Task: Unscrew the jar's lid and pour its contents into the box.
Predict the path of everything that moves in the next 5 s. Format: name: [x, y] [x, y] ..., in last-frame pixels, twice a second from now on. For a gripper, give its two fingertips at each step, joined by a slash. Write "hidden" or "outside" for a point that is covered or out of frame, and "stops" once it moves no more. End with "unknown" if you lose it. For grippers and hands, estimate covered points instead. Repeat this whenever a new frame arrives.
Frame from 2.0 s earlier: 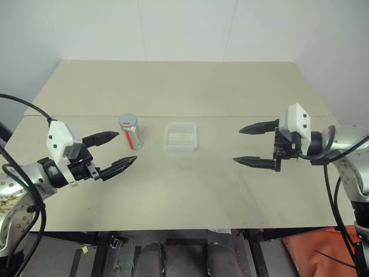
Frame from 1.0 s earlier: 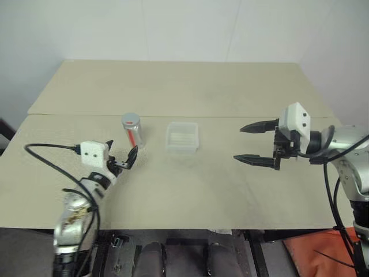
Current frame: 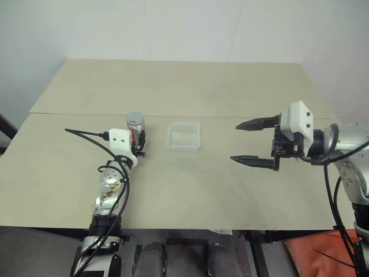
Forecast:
silver jar with red stripe: [137, 132] [141, 133] [154, 135] [173, 137] [175, 139] [183, 165] [174, 152] [172, 139] [175, 134] [169, 138] [163, 140]
gray lid with red arrow: [135, 118] [138, 117] [151, 116] [172, 118] [174, 120] [186, 149] [175, 135] [171, 122] [174, 118] [169, 121] [162, 123]
left gripper: [128, 129]/[144, 130] [134, 128]/[148, 133] [152, 127]/[161, 140] [172, 129]/[178, 144] [174, 130]/[179, 145] [182, 152]/[184, 173] [172, 142]/[178, 159] [169, 132]/[177, 146] [172, 128]/[179, 141] [167, 130]/[175, 144] [161, 133]/[168, 147]
right gripper: [235, 128]/[230, 157] [220, 119]/[214, 150] [194, 108]/[185, 136] [172, 104]/[159, 126] [167, 110]/[159, 126] [170, 138]/[182, 163] [183, 113]/[182, 138] [184, 97]/[172, 121] [173, 106]/[158, 128] [181, 110]/[166, 133] [197, 110]/[184, 134]

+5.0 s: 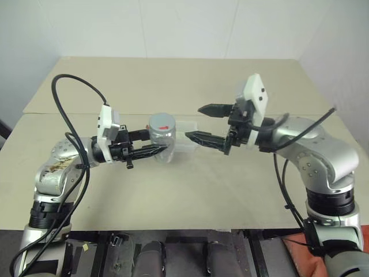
right gripper: [197, 110]/[184, 134] [167, 103]/[152, 128] [171, 104]/[156, 128] [189, 102]/[173, 123] [186, 98]/[170, 120] [167, 95]/[150, 121] [165, 99]/[148, 122] [175, 104]/[158, 128] [193, 99]/[176, 121] [180, 101]/[165, 125] [166, 102]/[152, 126]

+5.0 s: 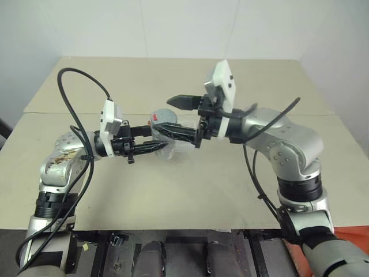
silver jar with red stripe: [164, 136] [164, 136] [165, 141] [163, 141] [159, 133] [155, 126] [160, 115] [169, 98] [171, 96] [165, 85] [138, 96]
gray lid with red arrow: [164, 118] [164, 118] [165, 124] [180, 132] [202, 138] [225, 144] [230, 147] [233, 146] [233, 145] [232, 145] [230, 145]
left gripper: [162, 129]/[169, 143] [162, 129]/[169, 142] [163, 134]/[170, 148] [162, 134]/[169, 148] [157, 128]/[165, 140] [152, 121]/[162, 133] [156, 111]/[166, 118] [165, 96]/[174, 96] [168, 98]/[177, 94] [163, 87]/[171, 80] [130, 96]/[145, 97]
right gripper: [166, 102]/[152, 126] [161, 106]/[150, 125] [160, 113]/[151, 131] [176, 120]/[167, 136] [201, 126]/[190, 137] [227, 132]/[213, 138] [225, 131]/[212, 141] [213, 122]/[203, 138] [211, 122]/[202, 138] stops

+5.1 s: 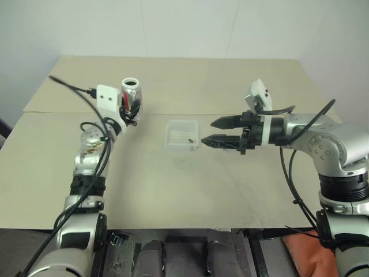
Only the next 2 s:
silver jar with red stripe: [133, 99] [142, 119] [145, 123] stops
left gripper: [123, 98]/[140, 100] [134, 116]/[149, 120] [136, 121]/[152, 125] [130, 127]/[149, 137] [114, 140]/[129, 156]
right gripper: [210, 125]/[201, 140] [208, 125]/[199, 144] [207, 128]/[198, 148] [208, 129]/[199, 150] [214, 130]/[205, 151]

